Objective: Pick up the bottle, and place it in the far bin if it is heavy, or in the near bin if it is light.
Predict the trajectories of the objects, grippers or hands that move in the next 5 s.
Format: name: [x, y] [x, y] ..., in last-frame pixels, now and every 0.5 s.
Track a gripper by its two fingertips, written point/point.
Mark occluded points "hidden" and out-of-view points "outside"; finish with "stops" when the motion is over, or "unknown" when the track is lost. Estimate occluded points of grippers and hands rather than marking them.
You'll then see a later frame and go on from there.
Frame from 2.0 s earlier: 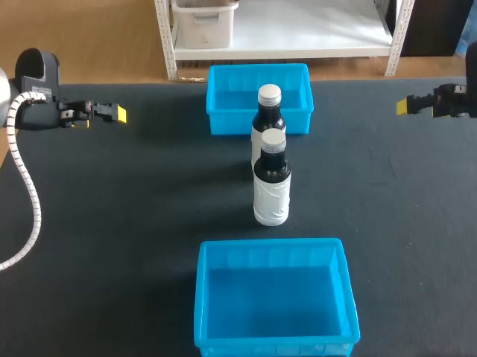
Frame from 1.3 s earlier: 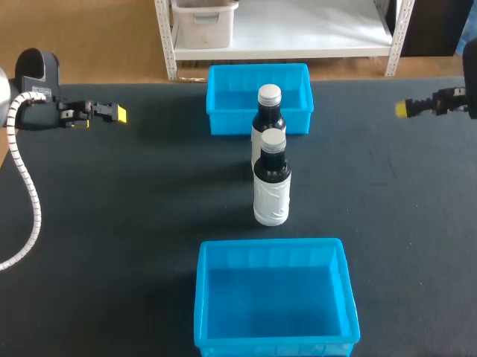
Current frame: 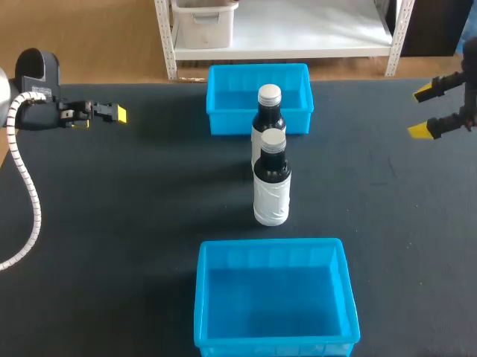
robot's right gripper: [411, 131]/[417, 99] [392, 150]/[387, 115] [364, 154]/[356, 117] [329, 163]/[320, 126] [304, 170]/[296, 133] [287, 174]/[280, 137] [274, 174]/[269, 138] [266, 176]/[262, 140] [265, 176]/[261, 140] [264, 169]/[261, 146] [262, 167]/[260, 150]

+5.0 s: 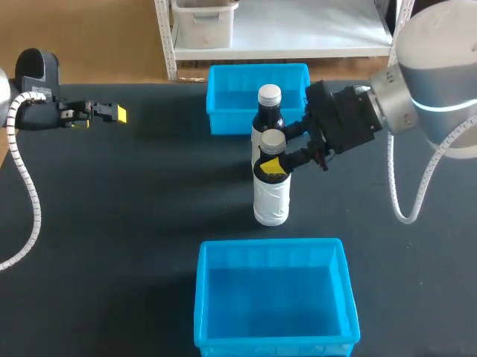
dark bottle with white label: [272, 179] [273, 178] [285, 167] [318, 158] [355, 148] [375, 126] [378, 102] [357, 75] [337, 62] [319, 52] [296, 49]
robot's right gripper: [262, 167]/[260, 150] [263, 165]/[261, 148] [275, 154]/[273, 137] [310, 144]/[309, 127] [347, 134]/[347, 117] [370, 113]/[369, 96] [376, 88]/[373, 72] [354, 60]/[353, 45] [327, 40]/[328, 25] [313, 34]/[314, 20] [288, 31]/[289, 17]

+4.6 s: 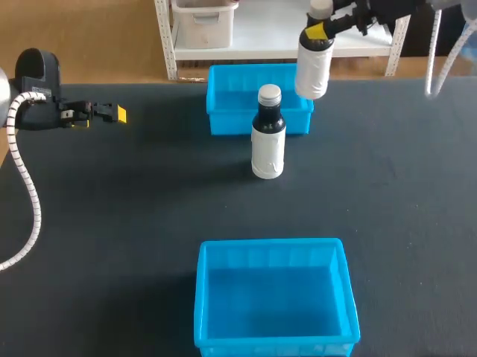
dark bottle with white label: [315, 51] [291, 48] [268, 45] [253, 50] [244, 56] [238, 62] [235, 69] [234, 73] [233, 77] stops
robot's right gripper: [308, 33]/[309, 19] [282, 30]/[283, 17] [259, 30]/[260, 17] [244, 35]/[245, 22] [233, 39]/[234, 27] [227, 46]/[230, 33] [223, 52]/[227, 41] [222, 58]/[225, 47] [222, 61]/[226, 50] stops

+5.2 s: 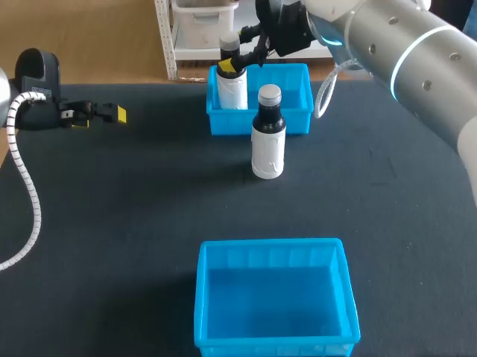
robot's right gripper: [221, 66]/[229, 45] [244, 65]/[250, 41] [282, 67]/[282, 46] [311, 72]/[307, 50] [318, 86]/[310, 63] [307, 109]/[299, 85] [294, 121]/[292, 94] [281, 124]/[284, 95] [275, 128]/[277, 98] [266, 125]/[267, 97] [262, 126]/[262, 98]

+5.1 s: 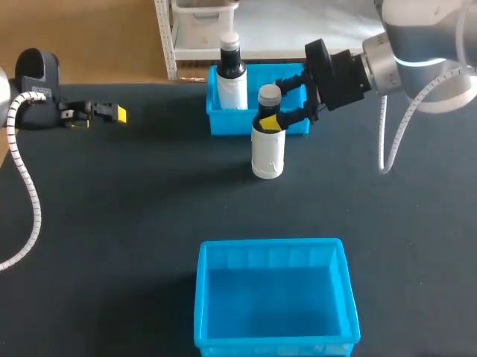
dark bottle with white label: [268, 134] [269, 133] [271, 129] [290, 115] [319, 105] [340, 87] [339, 63] [320, 45] [301, 43] [295, 51] [292, 60]
robot's right gripper: [262, 125]/[262, 98] [261, 118]/[262, 105] [264, 115]/[264, 102] [280, 100]/[281, 87] [313, 88]/[316, 74] [336, 72]/[339, 57] [339, 46]/[342, 33] [313, 27]/[315, 13] [294, 26]/[295, 13] [289, 35]/[289, 23] [285, 44]/[285, 33]

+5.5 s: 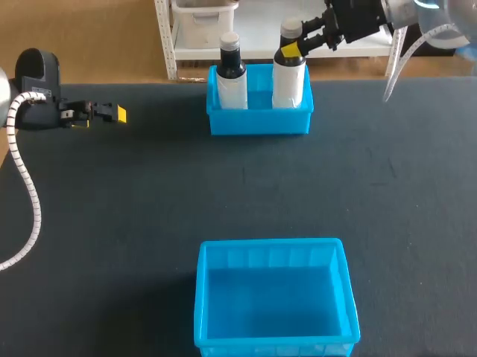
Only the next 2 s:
dark bottle with white label: [289, 68] [287, 72] [285, 76] [284, 79] [283, 83]
robot's right gripper: [283, 51]/[283, 41] [280, 57]/[280, 47] [279, 61]/[279, 51] [277, 65]/[277, 55] [277, 69]/[277, 58]

